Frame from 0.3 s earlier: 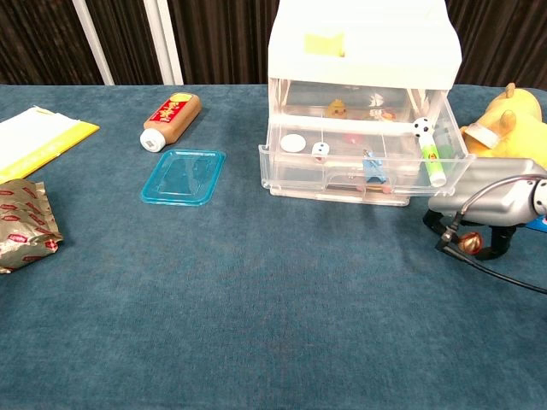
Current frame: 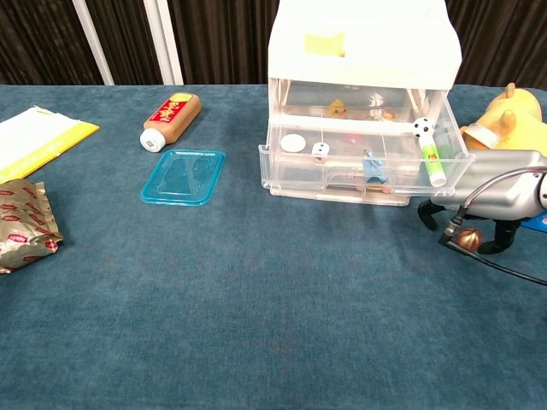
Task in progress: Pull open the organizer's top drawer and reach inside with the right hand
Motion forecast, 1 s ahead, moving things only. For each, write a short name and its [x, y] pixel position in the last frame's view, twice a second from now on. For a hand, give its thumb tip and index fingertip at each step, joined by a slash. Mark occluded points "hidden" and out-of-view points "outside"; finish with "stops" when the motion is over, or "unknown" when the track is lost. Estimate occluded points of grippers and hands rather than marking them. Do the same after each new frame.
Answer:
robot hand: [481, 249]/[433, 227] [518, 163]/[490, 152] outside

